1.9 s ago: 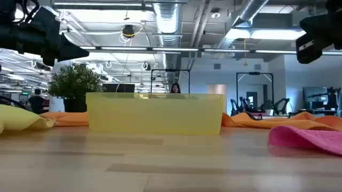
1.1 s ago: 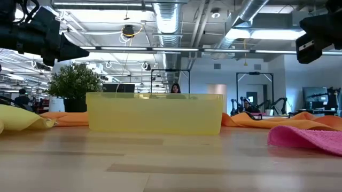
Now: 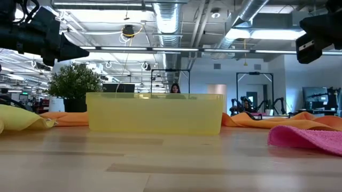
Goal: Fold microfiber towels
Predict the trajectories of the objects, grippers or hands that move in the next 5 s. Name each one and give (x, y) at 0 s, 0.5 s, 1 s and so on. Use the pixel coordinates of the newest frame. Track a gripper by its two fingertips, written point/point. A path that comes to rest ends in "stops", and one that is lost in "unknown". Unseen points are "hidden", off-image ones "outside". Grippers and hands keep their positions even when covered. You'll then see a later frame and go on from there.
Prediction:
robot's left gripper: (89, 55)/(89, 55) (89, 51)/(89, 51) (90, 31)/(90, 31) (113, 14)/(113, 14) (109, 37)/(109, 37) (115, 34)/(115, 34) (123, 37)/(123, 37) (161, 49)/(161, 49) (197, 69)/(198, 68) (203, 67)/(205, 65) (201, 57)/(203, 55)
robot's right gripper: (307, 20)/(302, 24) (306, 21)/(301, 24) outside (277, 5)/(277, 5) (277, 8)/(277, 8) (280, 24)/(281, 25) (290, 49)/(290, 49) (287, 55)/(288, 55) (281, 38)/(282, 38) (306, 64)/(306, 64) (302, 83)/(307, 82)

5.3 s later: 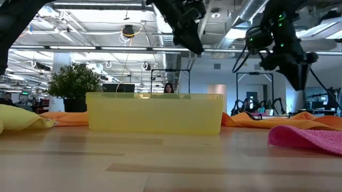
orange microfiber towel: (283, 121) (283, 121) (283, 121) (283, 122) (283, 122) (283, 122) (283, 122) (284, 121) (286, 117) (288, 110) (288, 109)
robot's left gripper: (200, 53)/(202, 51) (199, 54)/(201, 52) (199, 54)/(201, 52) (199, 54)/(201, 52) (199, 54)/(201, 52) (199, 54)/(201, 52) (199, 54)/(201, 52) (198, 55)/(200, 52) (194, 57)/(196, 55) (195, 71)/(199, 66) (219, 93)/(221, 93)
robot's right gripper: (298, 92)/(303, 91) (314, 104)/(316, 102) (309, 115)/(310, 112) (311, 115)/(310, 113) (312, 123)/(310, 121) (307, 123)/(304, 120) (307, 123)/(303, 120) (306, 123)/(305, 123) (290, 100)/(290, 100) (293, 81)/(293, 81) (292, 79)/(292, 79)

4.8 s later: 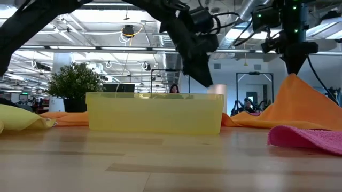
yellow plastic bin: (155, 114) (153, 113) (150, 113) (150, 113) (179, 112) (218, 113) (236, 115) stops
pink microfiber towel: (307, 140) (307, 140) (307, 140) (307, 140) (307, 140) (313, 137) (320, 134) stops
robot's left gripper: (210, 87)/(212, 85) (222, 106)/(225, 109) (218, 108)/(221, 111) (222, 103)/(225, 105) (216, 110)/(219, 114) (216, 111)/(217, 114) (213, 110)/(214, 113) (214, 100)/(215, 103) (214, 106)/(215, 107) (215, 110)/(215, 112) (216, 113)/(217, 115)
robot's right gripper: (293, 79)/(293, 79) (292, 78)/(292, 78) (291, 78)/(291, 78) (288, 78)/(288, 78) (288, 78)/(288, 78) (288, 78)/(288, 78) (288, 78)/(288, 78) (288, 78)/(288, 78) (286, 78)/(286, 78) stops

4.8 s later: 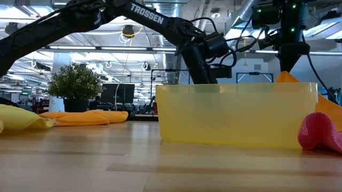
orange microfiber towel: (282, 108) (282, 108) (281, 107) (270, 104) (258, 101) (252, 103) (246, 108) (240, 113) stops
robot's left gripper: (217, 111)/(218, 113) (214, 116)/(215, 118) (212, 117)/(212, 117) (201, 93)/(201, 93) (178, 87)/(178, 87) (184, 86)/(184, 86) (185, 86)/(185, 86) (185, 86)/(185, 86) (185, 86)/(185, 86) (185, 82)/(185, 82) (182, 81)/(182, 81)
robot's right gripper: (284, 77)/(284, 77) (283, 77)/(283, 77) (283, 77)/(283, 77) (278, 66)/(278, 66) (279, 66)/(279, 66) (277, 66)/(277, 66) (294, 59)/(288, 63) (316, 78)/(300, 81) (303, 96)/(292, 96) (312, 120)/(302, 117) (316, 135)/(306, 131)

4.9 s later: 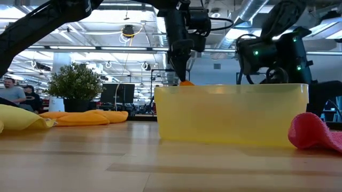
orange microfiber towel: (240, 113) (238, 106) (236, 99) (233, 91) (226, 84) (221, 84) (219, 91) (220, 100) (221, 106) (224, 110) (224, 115)
robot's left gripper: (183, 81)/(183, 81) (181, 81)/(181, 81) (176, 75)/(176, 75) (176, 50)/(176, 50) (175, 41)/(175, 41) (178, 38)/(178, 38) (171, 60)/(171, 60) (164, 76)/(164, 76) (167, 85)/(167, 85) (173, 85)/(173, 85) (175, 99)/(175, 99)
robot's right gripper: (316, 133)/(306, 129) (303, 127)/(302, 127) (306, 96)/(306, 96) (286, 61)/(286, 61) (276, 40)/(276, 40) (262, 38)/(262, 38) (267, 58)/(267, 58) (278, 76)/(278, 76) (280, 88)/(280, 88) (279, 94)/(279, 94) (277, 94)/(277, 94)

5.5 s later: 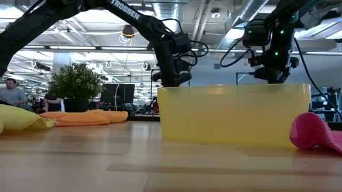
orange microfiber towel: (224, 116) (224, 119) (224, 121) (224, 121) (224, 121) (224, 121) (223, 120) (221, 118) (213, 117) (206, 116) (202, 116)
robot's left gripper: (177, 98)/(178, 98) (176, 99)/(179, 100) (176, 109)/(174, 110) (175, 109)/(174, 110) (184, 96)/(185, 96) (192, 85)/(192, 86) (191, 82)/(192, 82) (181, 80)/(182, 80) (176, 68)/(178, 67) (164, 69)/(166, 69) (163, 67)/(165, 66)
robot's right gripper: (272, 95)/(273, 94) (268, 97)/(272, 94) (274, 98)/(273, 97) (279, 110)/(275, 108) (278, 116)/(273, 113) (277, 117)/(273, 114) (282, 130)/(278, 127) (255, 108)/(255, 108) (222, 102)/(222, 102) (195, 100)/(195, 100) (182, 95)/(182, 95)

